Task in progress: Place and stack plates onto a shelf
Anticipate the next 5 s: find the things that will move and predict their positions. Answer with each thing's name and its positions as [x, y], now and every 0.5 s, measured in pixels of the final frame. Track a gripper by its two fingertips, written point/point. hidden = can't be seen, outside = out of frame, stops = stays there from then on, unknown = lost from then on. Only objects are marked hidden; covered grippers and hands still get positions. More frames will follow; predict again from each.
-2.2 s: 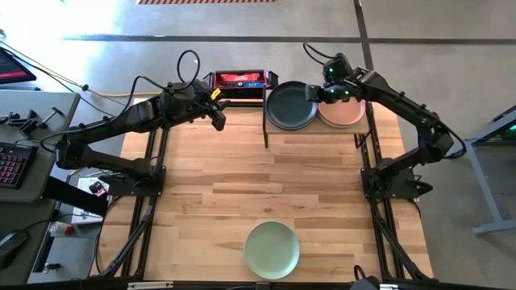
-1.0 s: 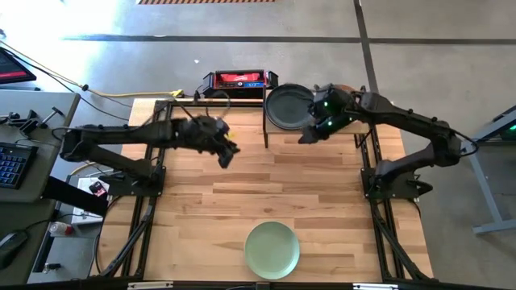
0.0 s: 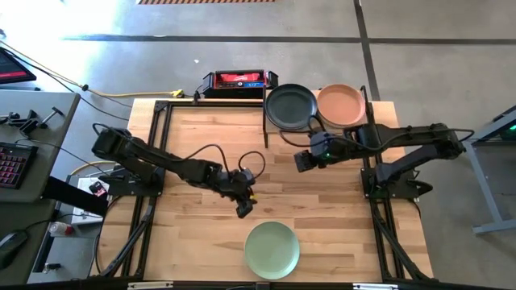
light green plate: [272, 250] [272, 250] [271, 250] [270, 251] [269, 249] [269, 237] [269, 206] [267, 172] [269, 150] [272, 144] [273, 143]
robot's left gripper: [255, 197]/[257, 202] [253, 213]/[255, 218] [255, 224]/[257, 230] [254, 229]/[255, 234] [255, 232]/[255, 233] [259, 218]/[259, 219] [257, 186]/[257, 186] [249, 155]/[249, 155] [247, 135]/[247, 135] [252, 129]/[253, 129] [252, 129]/[252, 129]
robot's right gripper: [297, 162]/[302, 160] [297, 162]/[302, 161] [297, 162]/[302, 161] [296, 163]/[301, 162] [296, 165]/[300, 163] [295, 165]/[300, 163] [295, 165]/[300, 162] [293, 157]/[298, 152] [292, 143]/[297, 138] [292, 139]/[295, 135] [293, 135]/[293, 134]

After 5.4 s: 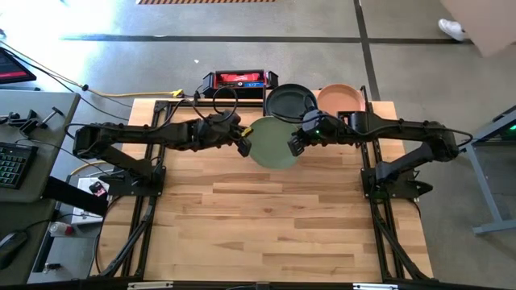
light green plate: [273, 143] [275, 145] [282, 122] [289, 87] [296, 95] [292, 99] [293, 101] [293, 102] stops
robot's left gripper: [252, 129]/[253, 129] [254, 131]/[256, 134] [246, 115]/[249, 118] [245, 121]/[247, 125] [245, 123]/[247, 126] [244, 123]/[247, 127] stops
robot's right gripper: [293, 135]/[293, 135] [295, 137]/[295, 137] [303, 118]/[303, 118] [310, 89]/[310, 89] [316, 96]/[316, 96] [310, 101]/[310, 101] [311, 100]/[312, 100] [308, 100]/[313, 102] [312, 103]/[317, 105] [317, 102]/[322, 104] [311, 112]/[315, 112]

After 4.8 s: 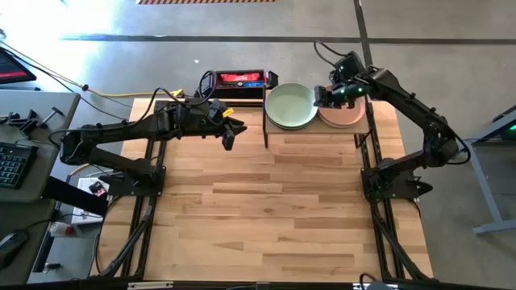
robot's left gripper: [244, 124]/[247, 127] [225, 121]/[226, 127] [201, 126]/[202, 132] [200, 144]/[201, 150] [204, 156]/[205, 161] [205, 159]/[206, 164] [205, 157]/[205, 163] stops
robot's right gripper: [315, 105]/[320, 106] [317, 117]/[321, 112] [319, 136]/[320, 130] [310, 157]/[310, 152] [309, 167]/[309, 161] [310, 170]/[310, 164] [310, 168]/[311, 163] [311, 169]/[312, 164] [312, 170]/[313, 165] [322, 164]/[322, 158] [324, 163]/[324, 157]

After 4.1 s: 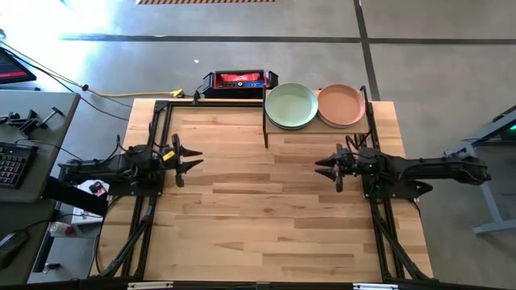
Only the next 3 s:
robot's right gripper: [314, 170]/[314, 164] [324, 162]/[324, 156] stops

